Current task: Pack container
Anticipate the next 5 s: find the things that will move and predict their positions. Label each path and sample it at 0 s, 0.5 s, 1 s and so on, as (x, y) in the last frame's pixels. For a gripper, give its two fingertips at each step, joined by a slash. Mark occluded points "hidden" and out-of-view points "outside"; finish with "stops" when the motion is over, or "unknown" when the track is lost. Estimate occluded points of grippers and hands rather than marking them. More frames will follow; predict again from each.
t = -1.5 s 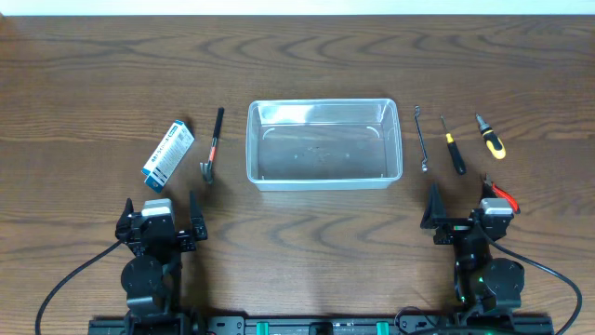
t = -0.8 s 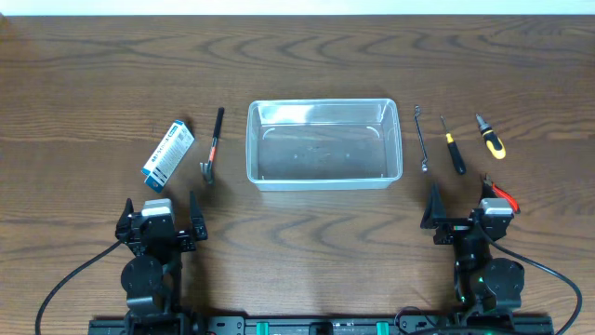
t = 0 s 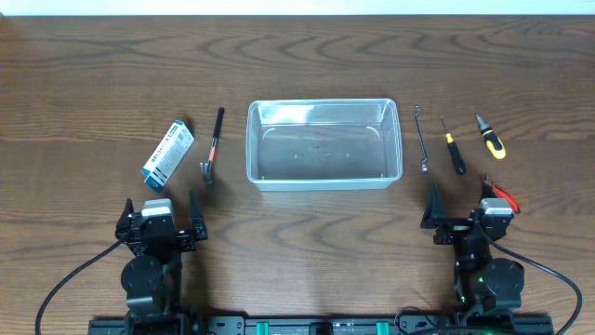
robot's right gripper: (433, 185)/(483, 186) (433, 185)/(483, 186) (433, 185)/(483, 186) (439, 180)/(488, 182) (454, 119)/(511, 123) (442, 83)/(496, 78) (437, 111)/(468, 105) (425, 130)/(451, 127) (418, 157)/(441, 155) (416, 147)/(440, 143) (412, 137)/(437, 133)

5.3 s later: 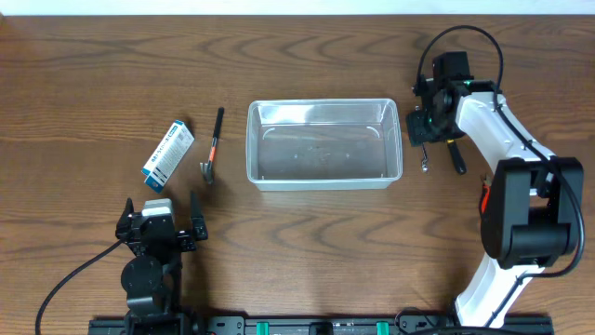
silver wrench: (421, 139) (421, 139) (423, 139) (427, 140) (413, 137) (373, 128) (332, 120) (323, 132) (322, 148) (321, 162) (321, 162)
robot's right gripper: (411, 136)/(436, 132) (409, 145)/(430, 142) (418, 145)/(426, 143) (428, 145)/(428, 145) (433, 115)/(433, 115) (391, 83)/(391, 83) (331, 121)/(331, 121) (327, 147)/(327, 147) (326, 161)/(327, 152) (319, 148)/(324, 138) (428, 82)/(448, 73)

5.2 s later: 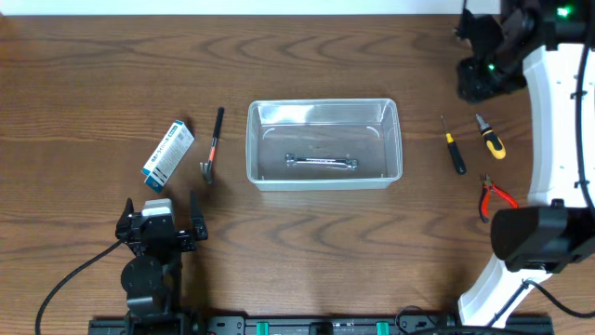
slim black and yellow screwdriver: (453, 145) (453, 145) (453, 145) (453, 145) (453, 145) (453, 145) (453, 145) (453, 147) (468, 101) (400, 79) (337, 112)
robot's right gripper: (462, 97)/(481, 91) (456, 143)/(473, 139) (454, 154)/(470, 150) (453, 149)/(469, 145) (449, 147)/(465, 142) (447, 152)/(463, 147) (449, 158)/(460, 155) (453, 158)/(458, 157) (465, 117)/(471, 116) (408, 78)/(412, 74) (337, 120)/(339, 114)

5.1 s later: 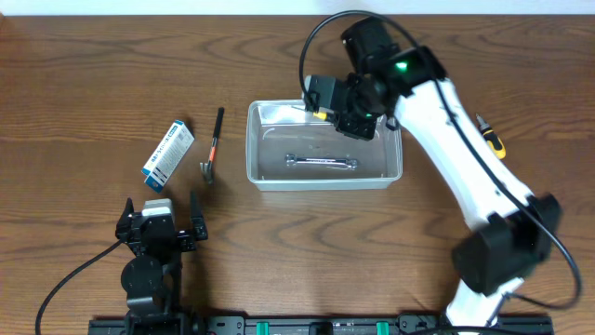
slim black and yellow screwdriver: (329, 118) (326, 142) (325, 152) stops
stubby yellow and black screwdriver: (491, 137) (491, 137) (491, 137) (491, 137) (491, 137) (491, 137) (491, 137) (491, 137) (490, 137) (488, 137) (438, 126)
robot's right gripper: (337, 124)/(338, 118) (336, 149)/(337, 145) (333, 155)/(337, 143) (331, 145)/(338, 134) (451, 85)/(482, 72) (521, 112)/(550, 108) (497, 136)/(519, 132) (483, 146)/(503, 142) (484, 146)/(493, 144) (482, 147)/(492, 146) (467, 96)/(478, 94)

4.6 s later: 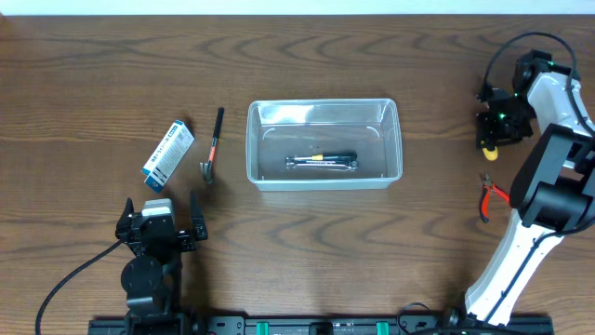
stubby yellow and black screwdriver: (487, 137) (421, 122) (354, 107) (327, 111) (325, 128) (324, 145) (324, 152) stops
robot's right gripper: (480, 145)/(490, 144) (454, 77)/(465, 72) (356, 102)/(361, 91) (325, 140)/(328, 131) (326, 155)/(329, 146) (322, 153)/(328, 137) (360, 115)/(379, 96) (448, 96)/(502, 85) (464, 163)/(510, 172) (469, 192)/(506, 206) (467, 199)/(504, 212)

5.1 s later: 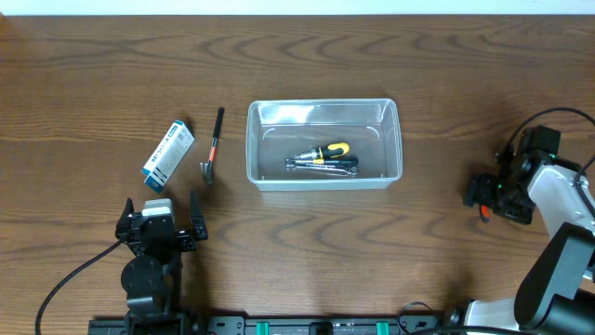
red-handled pliers: (496, 197) (496, 197) (496, 197) (495, 197) (491, 197) (490, 198) (501, 145) (450, 110) (366, 118) (335, 137) (343, 142)
robot's right gripper: (467, 199)/(504, 212) (469, 195)/(504, 207) (469, 197)/(494, 206) (474, 199)/(489, 204) (480, 201)/(483, 202) (480, 203)/(482, 204) (505, 149)/(507, 150) (445, 102)/(447, 102) (347, 123)/(349, 121) (331, 145)/(332, 143) (346, 144)/(348, 143)

